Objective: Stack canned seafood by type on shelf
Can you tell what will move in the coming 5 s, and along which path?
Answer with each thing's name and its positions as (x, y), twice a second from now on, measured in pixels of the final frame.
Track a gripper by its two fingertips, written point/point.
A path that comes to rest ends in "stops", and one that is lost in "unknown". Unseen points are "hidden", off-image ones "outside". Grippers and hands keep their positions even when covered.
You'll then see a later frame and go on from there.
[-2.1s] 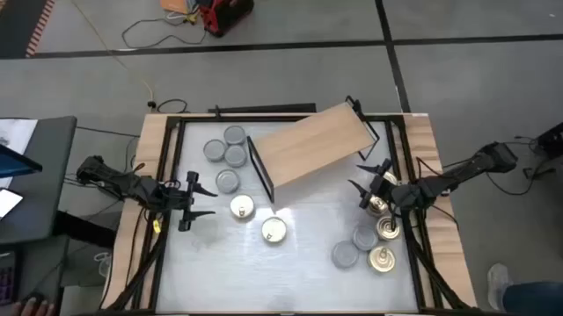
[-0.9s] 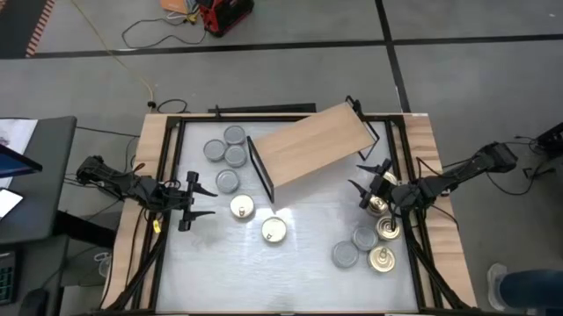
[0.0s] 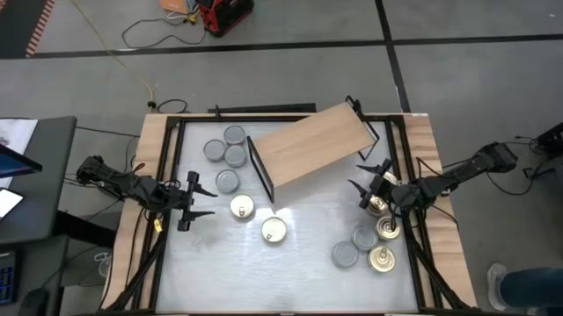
gold-lidded seafood can: (242, 207) (242, 207) (242, 207) (242, 207) (242, 207) (242, 207) (242, 207) (242, 207) (242, 207) (243, 212) (245, 219)
robot's left gripper: (218, 199)/(216, 214) (218, 200)/(214, 213) (218, 192)/(216, 205) (217, 185)/(217, 198) (217, 186)/(216, 199) (214, 188)/(213, 201) (228, 206)/(226, 220) (239, 214)/(236, 228) (240, 212)/(238, 219) (234, 222)/(234, 222) (233, 230)/(233, 230)
robot's right gripper: (349, 179)/(357, 165) (349, 179)/(357, 165) (349, 178)/(357, 164) (348, 175)/(357, 164) (344, 181)/(350, 170) (329, 193)/(334, 179) (308, 207)/(313, 191) (297, 213)/(301, 196) (303, 216)/(307, 199) stops

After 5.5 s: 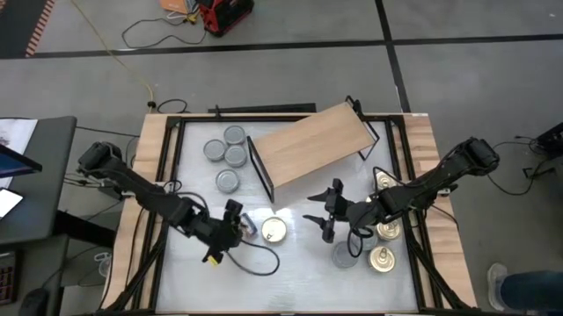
gold-lidded seafood can: (246, 226) (246, 226) (241, 226) hidden (237, 221) (249, 216) (262, 211) (283, 164) (285, 151) (278, 154) (280, 155)
robot's left gripper: (247, 227)/(242, 239) (253, 219)/(246, 234) (253, 217)/(242, 234) (245, 212)/(234, 227) (239, 216)/(232, 225) (246, 221)/(240, 231) (263, 201)/(260, 213) (286, 150)/(286, 157) (285, 151)/(286, 156) (276, 147)/(278, 157) (279, 128)/(278, 147)
robot's right gripper: (303, 215)/(308, 198) (308, 224)/(311, 207) (308, 225)/(311, 208) (307, 225)/(310, 208) (307, 224)/(309, 207) (305, 223)/(308, 206) (313, 220)/(316, 202) (323, 210)/(325, 192) (319, 203)/(322, 185) stops

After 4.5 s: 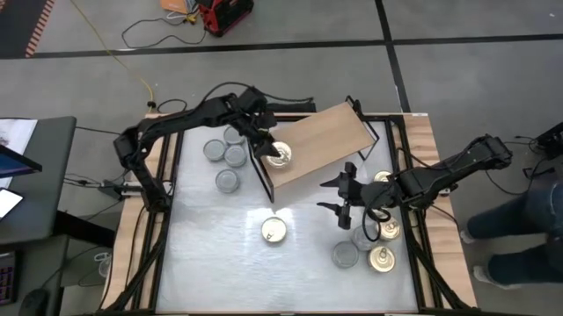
gold-lidded seafood can: (274, 230) (274, 230) (274, 230) (274, 230) (274, 230) (273, 226) (267, 229) (262, 237) (262, 240) (262, 240) hidden
robot's left gripper: (276, 146)/(278, 156) (279, 132)/(276, 152) (268, 202)/(259, 218) (263, 229)/(253, 242) (266, 232)/(259, 240) (262, 233)/(262, 234) (254, 236)/(254, 236) (254, 235)/(254, 235) (250, 233)/(250, 233) (261, 234)/(253, 247) (268, 237)/(255, 244)

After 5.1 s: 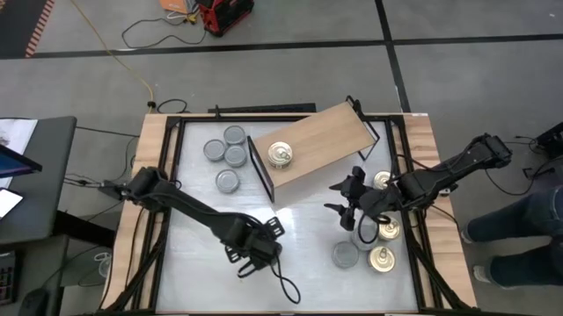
robot's left gripper: (269, 236)/(256, 243) (270, 231)/(257, 237) (272, 231)/(258, 234) (274, 230)/(261, 232) (264, 233)/(251, 240) (256, 228)/(246, 239) (254, 211)/(250, 224) (257, 212)/(256, 226) (263, 221)/(261, 235) (262, 221)/(261, 236) (265, 209)/(263, 222)
robot's right gripper: (324, 205)/(329, 188) (325, 207)/(330, 191) (324, 208)/(329, 192) (324, 211)/(329, 195) (324, 211)/(329, 194) (315, 213)/(320, 197) (290, 218)/(295, 203) (285, 231)/(291, 217) (280, 224)/(287, 210) (291, 236)/(297, 221) (282, 251)/(286, 235)

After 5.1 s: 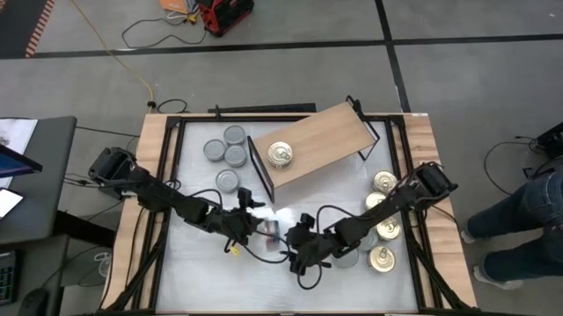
gold-lidded seafood can: (272, 233) (272, 226) (272, 226) (272, 228) (270, 229) (269, 229) (269, 229) hidden hidden (281, 200) (281, 154)
robot's left gripper: (265, 205)/(264, 219) (263, 211)/(262, 224) (263, 216)/(262, 230) (268, 221)/(269, 235) (271, 225)/(271, 239) (266, 224)/(261, 240) (278, 218)/(269, 239) (271, 217)/(262, 235) (269, 224)/(264, 234) (276, 187)/(275, 200) (273, 141)/(277, 150)
robot's right gripper: (281, 252)/(285, 236) (282, 244)/(286, 229) (284, 222)/(291, 208) (276, 219)/(282, 204) (278, 217)/(284, 203) (290, 230)/(294, 215) (306, 249)/(309, 233) stops

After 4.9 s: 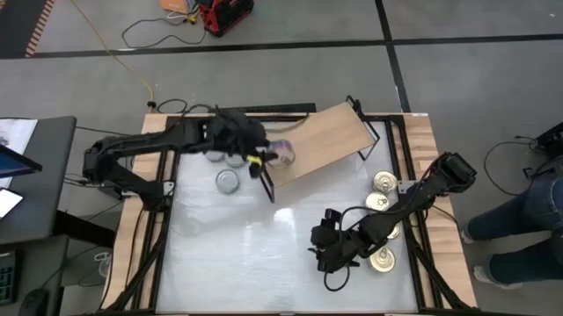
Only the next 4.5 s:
robot's left gripper: (274, 146)/(277, 157) (276, 144)/(279, 150) (278, 148)/(281, 154) (278, 151)/(280, 157) (277, 150)/(279, 158) (276, 145)/(279, 157) (277, 140)/(279, 155) (276, 147)/(272, 169) (265, 203)/(259, 223) (258, 214)/(255, 235)
robot's right gripper: (309, 249)/(312, 232) (308, 249)/(311, 232) (308, 249)/(311, 232) (308, 249)/(311, 232) (307, 249)/(310, 232) (307, 249)/(310, 232) (307, 249)/(310, 232) (312, 248)/(315, 231) (328, 245)/(332, 229) (340, 243)/(345, 228)

